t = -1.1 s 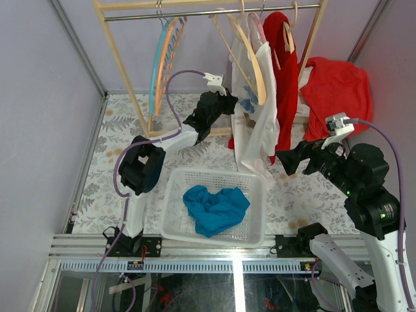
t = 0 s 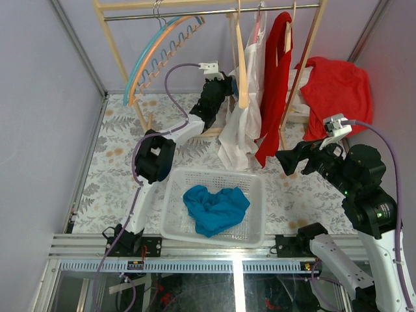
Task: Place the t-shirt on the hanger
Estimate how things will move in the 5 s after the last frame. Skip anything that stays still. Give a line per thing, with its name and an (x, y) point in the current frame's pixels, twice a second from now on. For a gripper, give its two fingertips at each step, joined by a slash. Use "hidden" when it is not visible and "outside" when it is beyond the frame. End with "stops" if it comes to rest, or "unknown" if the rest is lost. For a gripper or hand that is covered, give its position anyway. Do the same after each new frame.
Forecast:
white printed t-shirt: (244, 101) (244, 101) (244, 101) (244, 101) (244, 101) (244, 101) (245, 101) (246, 102) (248, 103) (253, 104) (257, 105)
pink hanger: (255, 41) (254, 42) (254, 42) (255, 42) (255, 42) (255, 42) (256, 42) (257, 42) (259, 42) (262, 43) (264, 44)
wooden hanger: (239, 55) (233, 55) (228, 55) stops
blue plastic hanger: (155, 53) (150, 57) (143, 60) (149, 58) (152, 59) (157, 60) (161, 60) stops
orange plastic hanger: (160, 55) (163, 59) (167, 63) (168, 62) (173, 61) stops
robot's left gripper: (223, 70)/(223, 70) (209, 83)/(217, 82) (197, 101)/(205, 100) (194, 121)/(203, 120) (195, 125)/(204, 125) (196, 130)/(205, 131) (195, 132)/(204, 133) (191, 132)/(200, 132) stops
robot's right gripper: (276, 151)/(299, 143) (263, 141)/(279, 134) (249, 121)/(261, 119) (250, 112)/(261, 111) (256, 112)/(266, 110) (249, 111)/(261, 108) (254, 110)/(254, 110) (264, 115)/(264, 115) (260, 126)/(260, 126) (270, 132)/(270, 132) (281, 128)/(281, 128)

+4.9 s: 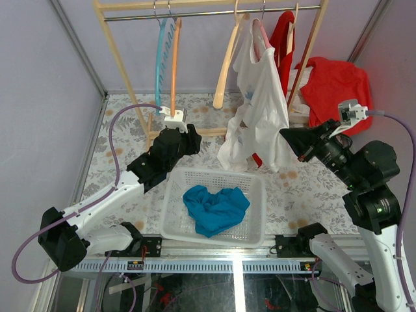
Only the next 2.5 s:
white printed t-shirt: (257, 105) (254, 103) (249, 102) stops
wooden hanger: (228, 55) (233, 55) (239, 55) stops
robot's left gripper: (190, 133)/(199, 134) (188, 134)/(198, 134) (181, 135)/(196, 136) (173, 140)/(196, 142) (172, 163)/(193, 165) (170, 173)/(189, 175)
robot's right gripper: (281, 129)/(281, 129) (267, 124)/(269, 124) (270, 136)/(287, 133) (271, 160)/(291, 154) (259, 177)/(276, 174) (255, 181)/(270, 179)

